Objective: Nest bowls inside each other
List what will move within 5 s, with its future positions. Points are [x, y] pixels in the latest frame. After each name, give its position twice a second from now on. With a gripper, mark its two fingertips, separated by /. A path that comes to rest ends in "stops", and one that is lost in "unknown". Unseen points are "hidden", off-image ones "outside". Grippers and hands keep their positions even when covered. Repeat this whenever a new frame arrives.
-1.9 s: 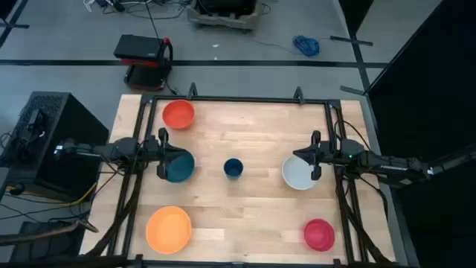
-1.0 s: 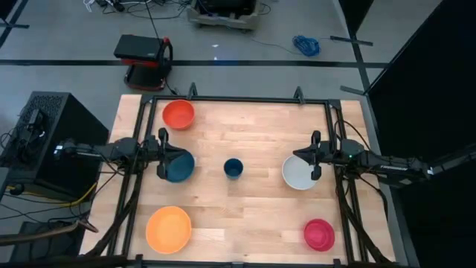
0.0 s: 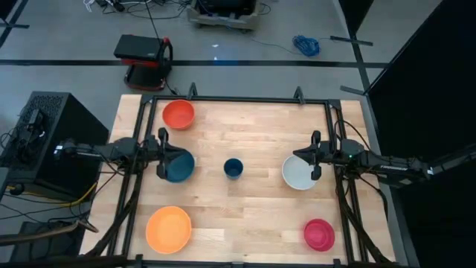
red bowl: [178, 115] [178, 115] [178, 115] [178, 115] [178, 115] [178, 115] [176, 115] [171, 115] [168, 118] [165, 156] [158, 197]
robot's left gripper: [186, 151]/[186, 152] [184, 147]/[184, 147] [178, 128]/[178, 128] [186, 118]/[188, 121] [182, 111]/[190, 122] [176, 115]/[184, 125] [176, 120]/[183, 131] [179, 124]/[181, 127] [181, 127]/[181, 127] [178, 169]/[178, 169] [162, 217]/[162, 217]
robot's right gripper: [293, 152]/[293, 152] [293, 152]/[293, 152] [293, 152]/[293, 152] [294, 147]/[294, 147] [298, 143]/[298, 143] [296, 137]/[296, 137] [292, 137]/[293, 133] stops

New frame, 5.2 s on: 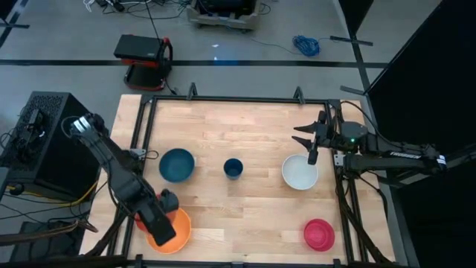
orange bowl: [169, 229] [161, 221] [161, 213] [160, 211] stops
robot's left gripper: [164, 227]/[164, 227] [166, 235]/[166, 235] [168, 228]/[168, 228] [169, 226]/[169, 226] [166, 218]/[168, 221] [167, 219]/[169, 223] [171, 210]/[174, 217] [182, 176]/[185, 182] [182, 168]/[186, 179] [180, 171]/[185, 183] [180, 172]/[184, 182]

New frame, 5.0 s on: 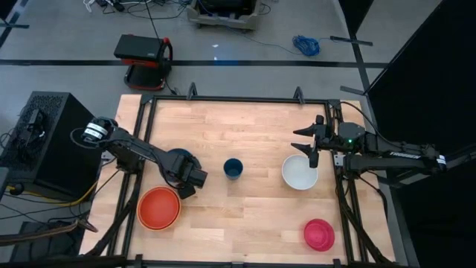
teal bowl: [177, 165] [175, 162] [164, 171] [156, 191] [155, 204] [157, 207] [156, 204] stops
robot's left gripper: [180, 172]/[184, 182] [182, 177]/[182, 177] [182, 181]/[182, 181] [163, 214]/[163, 214] [165, 220]/[165, 220] [166, 224]/[166, 224] [164, 220]/[165, 220] [164, 216]/[166, 219] [164, 209]/[169, 217] [182, 186]/[188, 196] [183, 183]/[188, 193]
robot's right gripper: [291, 143]/[293, 133] [291, 143]/[293, 133] [291, 143]/[293, 133] [291, 143]/[293, 133] [291, 143]/[293, 133] [291, 143]/[293, 133] [291, 143]/[293, 133] [291, 143]/[293, 133] [285, 143]/[287, 133] [267, 147]/[269, 138] [256, 164]/[254, 155]

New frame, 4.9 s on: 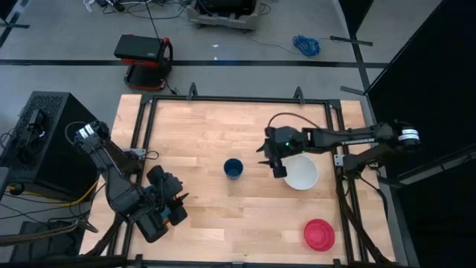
dark blue cup: [234, 169] [234, 169] [234, 169] [237, 169] [239, 171] [253, 154] [265, 142] [278, 138] [287, 136] [292, 138] [293, 138]
robot's right gripper: [258, 163]/[256, 153] [249, 167]/[247, 159] [238, 164]/[239, 156] [239, 164]/[240, 156] [240, 162]/[240, 162] [255, 143]/[255, 143] [265, 132]/[265, 132] [285, 129]/[285, 129] [294, 128]/[294, 128] [294, 132]/[295, 131] [293, 130]/[297, 126]

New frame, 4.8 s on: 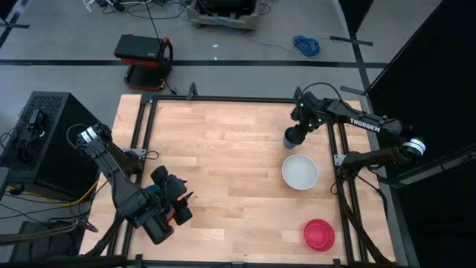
red bowl: [157, 205] [157, 205] [157, 205] [157, 205] [157, 205] [155, 204] [155, 204] [155, 204] [173, 185] [191, 167] [219, 151]
orange bowl: [157, 206] [157, 206] [157, 206] [157, 206] [157, 206] [155, 205] [155, 205] [155, 205] [173, 186] [191, 167] [219, 153]
teal bowl: [155, 204] [155, 204] [155, 204] [155, 204] [155, 204] [153, 203] [152, 203] [152, 203] [170, 184] [188, 165] [216, 150]
robot's left gripper: [187, 182]/[193, 192] [179, 194]/[184, 203] [177, 214]/[182, 222] [175, 221]/[180, 230] [175, 221]/[181, 230] [174, 218]/[180, 227] [173, 215]/[179, 223] [173, 218]/[176, 223] [176, 220]/[177, 220] [194, 193]/[194, 193] [220, 172]/[220, 172]
robot's right gripper: [294, 133]/[296, 130] [293, 121]/[297, 116] [296, 113]/[301, 106] stops

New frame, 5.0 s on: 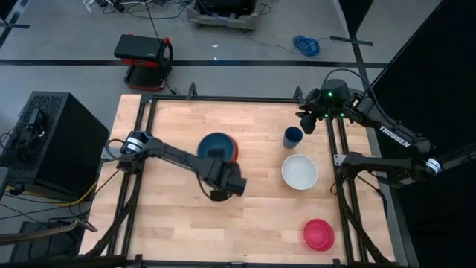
red bowl: [219, 151] [236, 158] [237, 160] stops
orange bowl: [219, 153] [236, 159] [237, 162] stops
teal bowl: [216, 150] [234, 156] [235, 159] [235, 161] [237, 161] stops
robot's left gripper: [220, 172]/[220, 172] [229, 175]/[229, 175] [231, 179]/[231, 179] [231, 181]/[231, 181] [231, 181]/[231, 183] [238, 176]/[237, 181] [236, 170]/[236, 178] [228, 172]/[229, 180] [225, 177]/[226, 181] [220, 166]/[220, 169] [220, 165]/[220, 167]
robot's right gripper: [296, 114]/[299, 110] [296, 115]/[299, 110] [296, 115]/[300, 110] [296, 115]/[300, 110] [296, 115]/[300, 109] [294, 118]/[297, 112] [295, 126]/[295, 121] [315, 127]/[314, 124] [316, 131]/[315, 128] [309, 141]/[308, 138] [293, 144]/[292, 143]

